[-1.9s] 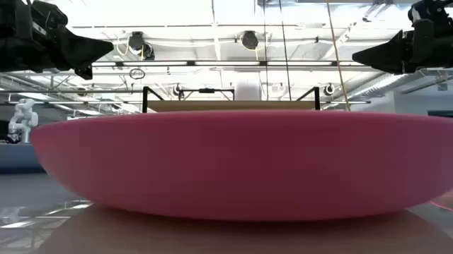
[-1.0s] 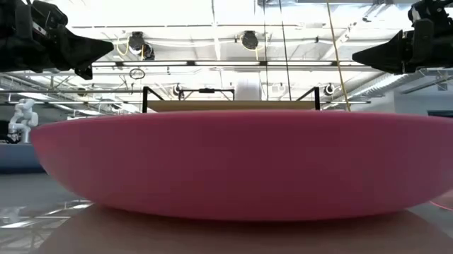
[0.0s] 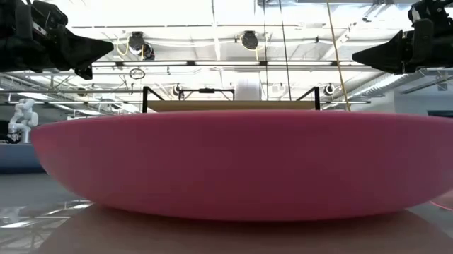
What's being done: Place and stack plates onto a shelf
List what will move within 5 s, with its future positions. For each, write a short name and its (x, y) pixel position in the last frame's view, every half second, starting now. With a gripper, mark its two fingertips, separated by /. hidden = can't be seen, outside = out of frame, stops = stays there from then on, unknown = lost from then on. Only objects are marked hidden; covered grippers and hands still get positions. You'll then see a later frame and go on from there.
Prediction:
robot's right gripper: (355, 58)/(355, 60) (355, 58)/(355, 60) (355, 60)/(355, 58) (356, 51)/(356, 56) (358, 38)/(357, 46) (350, 29)/(348, 36) (341, 70)/(340, 72) (345, 100)/(344, 102) (330, 101)/(330, 102) (313, 102)/(311, 103) (295, 128)/(290, 124)

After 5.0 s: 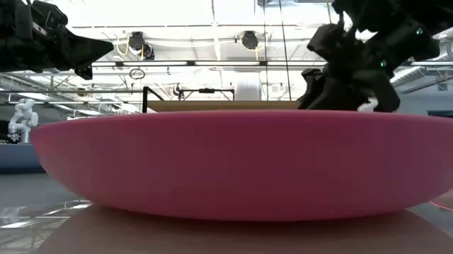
tan plate: hidden hidden hidden hidden (256, 74) (259, 88) (263, 97) stops
robot's left gripper: (113, 47)/(113, 46) (113, 47)/(113, 47) (113, 47)/(113, 47) (113, 47)/(113, 47) (113, 47)/(113, 46) (113, 47)/(113, 47) (113, 47)/(113, 47) (113, 47)/(113, 47) (113, 47)/(113, 47) (113, 47)/(113, 47) (109, 23)/(109, 23)
robot's right gripper: (295, 128)/(290, 124) (282, 158)/(273, 147) (260, 173)/(256, 165) (253, 55)/(253, 55) (237, 43)/(237, 43) (251, 97)/(251, 97) (245, 91)/(246, 89) (266, 25)/(265, 33) (323, 54)/(314, 63) (335, 66)/(324, 74) (341, 37)/(328, 49)

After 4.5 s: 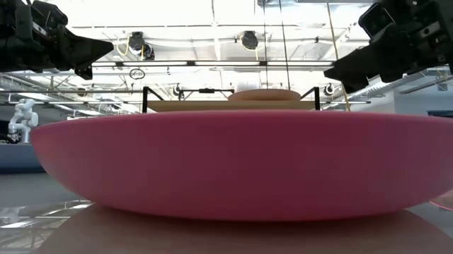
robot's left gripper: (113, 47)/(113, 47) (109, 23)/(109, 23) outside (109, 14)/(109, 13) (166, 27)/(166, 27) (126, 75)/(126, 75) (89, 104)/(89, 104) (87, 111)/(91, 109) (75, 150)/(78, 155) (76, 150)/(82, 155) (71, 153)/(72, 153)
robot's right gripper: (335, 66)/(324, 74) (341, 37)/(328, 49) (342, 40)/(329, 51) (332, 46)/(322, 55) (330, 41)/(321, 50) (332, 51)/(323, 59) (332, 47)/(322, 56) stops

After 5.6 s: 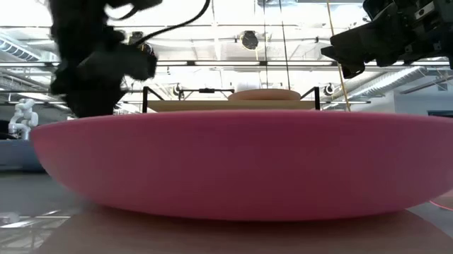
blue plate: (38, 155) (49, 157) (50, 157) (50, 157) (50, 157) (50, 157) (50, 157) (50, 157) (50, 156) (54, 151) (67, 149)
robot's left gripper: (107, 144)/(109, 144) (169, 41)/(170, 38) outside outside (193, 47)/(195, 45) (132, 67)/(134, 67) (136, 79)/(137, 79) (117, 114)/(122, 116) (96, 157)/(103, 167) (97, 168)/(97, 170) (98, 167)/(99, 170)

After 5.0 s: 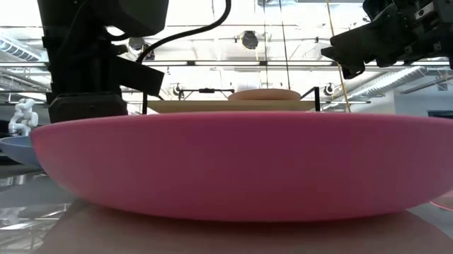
blue plate: (64, 152) (118, 99) (174, 54) (234, 43) (259, 55) (258, 65) (259, 71) (263, 83) (264, 92) stops
robot's left gripper: (99, 167)/(99, 170) (117, 133)/(117, 134) (195, 30)/(195, 30) (258, 28)/(258, 29) (264, 53)/(265, 53) (264, 63)/(264, 63) (263, 67)/(264, 67) (265, 72)/(266, 74) (250, 17)/(252, 20) outside (216, 4)/outside
robot's right gripper: (331, 43)/(322, 52) (331, 43)/(322, 52) (331, 42)/(321, 51) (331, 41)/(321, 50) (332, 47)/(322, 56) (331, 40)/(321, 49) (331, 35)/(321, 45) (331, 36)/(321, 45) (331, 42)/(321, 51) (334, 61)/(324, 68) (332, 40)/(322, 48)

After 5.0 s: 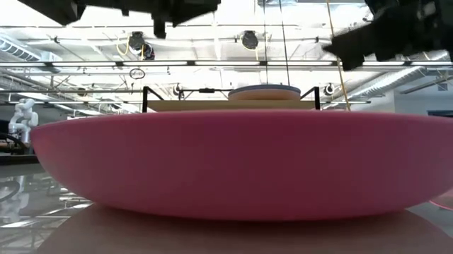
black plate: hidden hidden hidden hidden hidden (319, 54) (295, 23) (273, 25) (263, 57) (259, 80) (265, 90)
robot's left gripper: (216, 4)/outside (216, 17)/(220, 12) (217, 20)/(220, 15) (217, 23)/(220, 17) (217, 23)/(220, 18) (217, 26)/(220, 21) (217, 26)/(220, 21) (217, 26)/(220, 21) (217, 26)/(220, 21) (217, 31)/(220, 26) (217, 32)/(220, 27)
robot's right gripper: (332, 40)/(322, 48) (327, 34)/(320, 41) (422, 116)/(407, 124) (443, 146)/(426, 148) (445, 170)/(439, 169) (385, 73)/(385, 73) outside (266, 23)/(266, 23) (262, 56)/(262, 56) (258, 68)/(258, 68) (262, 45)/(263, 45)

